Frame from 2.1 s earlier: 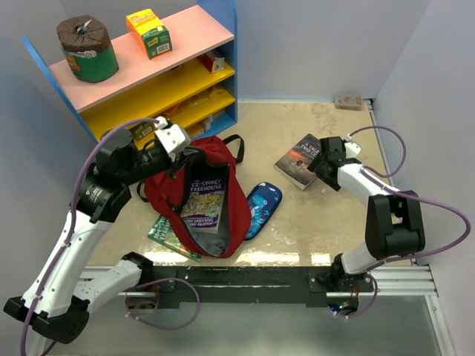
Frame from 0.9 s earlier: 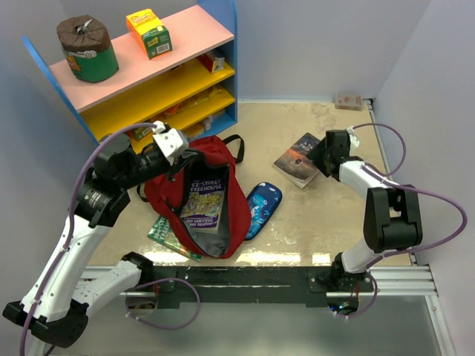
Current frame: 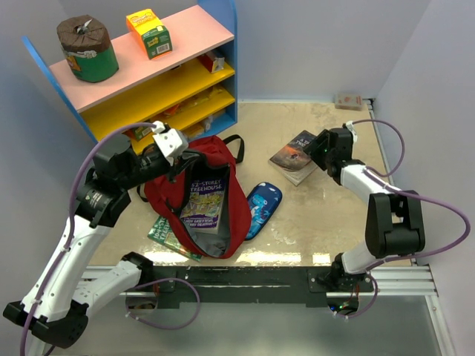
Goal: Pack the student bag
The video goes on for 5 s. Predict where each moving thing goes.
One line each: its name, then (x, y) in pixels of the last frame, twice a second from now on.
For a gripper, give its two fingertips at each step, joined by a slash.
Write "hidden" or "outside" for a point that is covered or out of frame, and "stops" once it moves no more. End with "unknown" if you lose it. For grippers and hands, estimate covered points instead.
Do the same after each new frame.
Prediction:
dark paperback, A Tale of Two Cities: (296, 157) (296, 157) (296, 157) (299, 158) (283, 141) (271, 151) (252, 185) (223, 232) (217, 233) (217, 229) (217, 229)
robot's left gripper: (199, 152)/(199, 153) (199, 152)/(199, 153) (198, 152)/(199, 153) (200, 157)/(200, 157) (200, 162)/(201, 163) (198, 161)/(199, 162) (197, 159)/(198, 159) (195, 155)/(196, 156) (195, 158)/(195, 158) (197, 159)/(198, 159) (200, 159)/(201, 159)
robot's right gripper: (304, 148)/(313, 157) (302, 148)/(311, 157) (300, 156)/(304, 159) (295, 137)/(295, 137) (285, 118)/(285, 118) (271, 116)/(271, 116) (241, 161)/(241, 161) (202, 211)/(202, 211) (210, 223)/(217, 221) (231, 231)/(248, 225) (246, 246)/(246, 246)

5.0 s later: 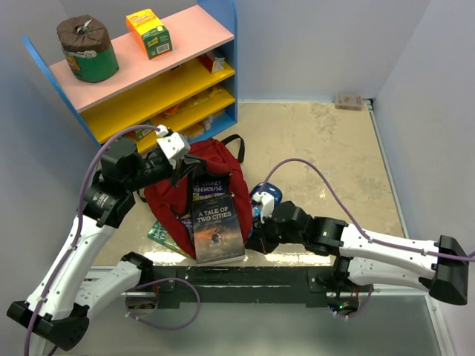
red backpack: (199, 199) (199, 199) (198, 196) (197, 192) (197, 192) (198, 192) (199, 193) (199, 186) (204, 174) (218, 159) (220, 162)
dark paperback, A Tale of Two Cities: (217, 229) (217, 229) (210, 210) (206, 202) (208, 202) (205, 199) (205, 195) (207, 186) (212, 174) (219, 158) (218, 163)
robot's left gripper: (200, 159)/(201, 159) (202, 159)/(202, 160) (205, 167)/(205, 168) (205, 171)/(205, 172) (206, 171)/(206, 172) (206, 171)/(206, 172) (203, 149)/(204, 150) (203, 132)/(203, 132) (203, 133)/(204, 133) (207, 132)/(207, 133) (206, 144)/(207, 145)
robot's right gripper: (246, 246)/(246, 246) (237, 272)/(237, 272) (218, 238)/(218, 238) (212, 215)/(216, 213) (235, 201)/(235, 201) (214, 193)/(217, 192) (208, 245)/(216, 231) (205, 257)/(212, 241) (206, 214)/(221, 201) (238, 185)/(255, 178) (208, 210)/(228, 196)

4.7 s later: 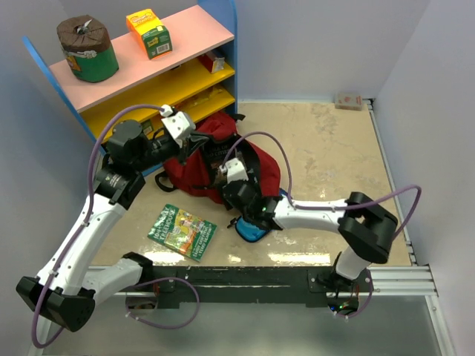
dark paperback, A Tale of Two Cities: (219, 159) (217, 165) (215, 170) stops
green Treehouse book: (182, 232) (182, 232) (182, 232) (178, 232) (204, 228) (243, 230) (283, 249) (291, 254) (291, 254) (291, 254) (288, 258)
robot's left gripper: (207, 135)/(208, 136) (206, 146)/(207, 147) (206, 149)/(206, 150) (205, 149)/(205, 150) (204, 148)/(205, 149) (203, 148)/(204, 149) (201, 149)/(202, 150) stops
robot's right gripper: (228, 192)/(246, 184) (201, 221)/(219, 206) (199, 230)/(216, 216) (203, 226)/(204, 226) (213, 232)/(213, 232) (232, 190)/(232, 190) (251, 132)/(264, 129) (270, 209)/(298, 207) (263, 243)/(286, 240) (271, 244)/(286, 242) (272, 253)/(274, 253)

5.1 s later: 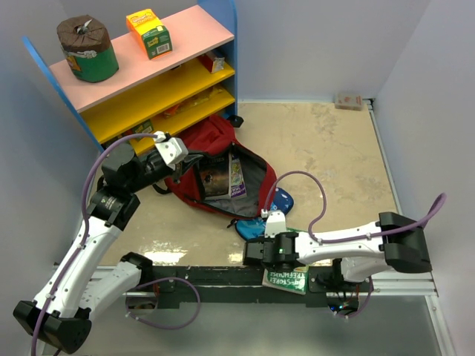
green Treehouse book: (287, 260) (277, 251) (274, 248) (281, 253) (281, 254) (281, 254) (280, 254) (268, 239) (252, 205) (239, 193) (231, 185)
robot's right gripper: (271, 256)/(273, 256) (268, 233)/(270, 233) (258, 165)/(258, 165) (266, 209)/(294, 205) (243, 239)/(268, 232) (243, 261)/(267, 247) (255, 251)/(273, 239) (262, 242)/(266, 240) (242, 213)/(247, 209) (222, 190)/(225, 185) (220, 195)/(220, 190)

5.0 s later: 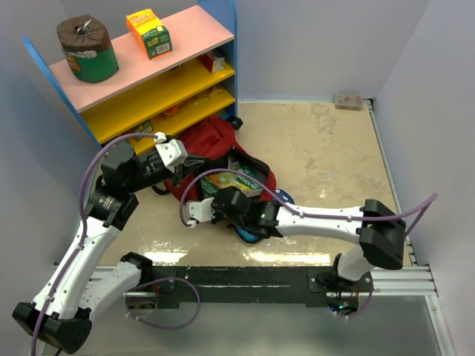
red backpack: (220, 168) (220, 168) (220, 168) (220, 168) (213, 169) (212, 170) (212, 170) (212, 171) (211, 171) stops
purple Treehouse book: (223, 175) hidden hidden hidden hidden hidden (217, 177) (216, 178) (215, 178) stops
green Treehouse book: (231, 185) (228, 180) (225, 181) (224, 182) (212, 175) (211, 175) (210, 175) (210, 176) stops
blue pencil case: (264, 215) (264, 215) (264, 215) (264, 215) (264, 215) (264, 215) (264, 215) (261, 215) (257, 212) (262, 196) (266, 182)
robot's right gripper: (220, 195)/(220, 190) (206, 201)/(215, 174) (229, 185)/(229, 185) (242, 197)/(242, 197) (234, 183)/(234, 183) (241, 176)/(267, 170) (280, 196)/(303, 204) (265, 202)/(282, 215) (257, 197)/(269, 207) (264, 193)/(267, 195) (280, 164)/(284, 166)

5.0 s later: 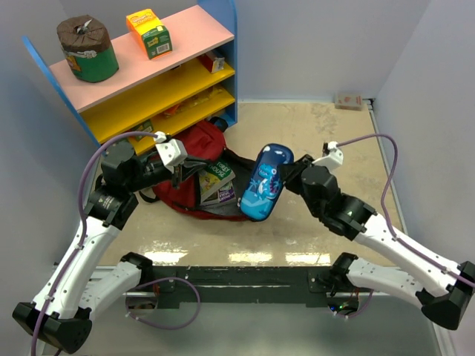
blue pencil case: (266, 182) (251, 184) (236, 186) (238, 190) (238, 192) (238, 194) (237, 195) (236, 197) (236, 197) (232, 192) (229, 190)
robot's left gripper: (205, 160)/(206, 162) (205, 160)/(206, 162) (205, 161)/(206, 162) (205, 161)/(206, 163) (205, 161)/(206, 163) (205, 161)/(206, 163) (205, 162)/(206, 163) (204, 162)/(205, 164) (204, 163)/(205, 165) (205, 164)/(205, 165) (209, 169)/(211, 175)
robot's right gripper: (281, 167)/(284, 169) (247, 165)/(251, 167) (242, 171)/(246, 172) (252, 157)/(264, 160) (254, 194)/(266, 195) (248, 217)/(255, 217) (249, 213)/(253, 213) (243, 209)/(254, 209) (253, 204)/(253, 204) (247, 168)/(247, 168) (257, 176)/(257, 176)

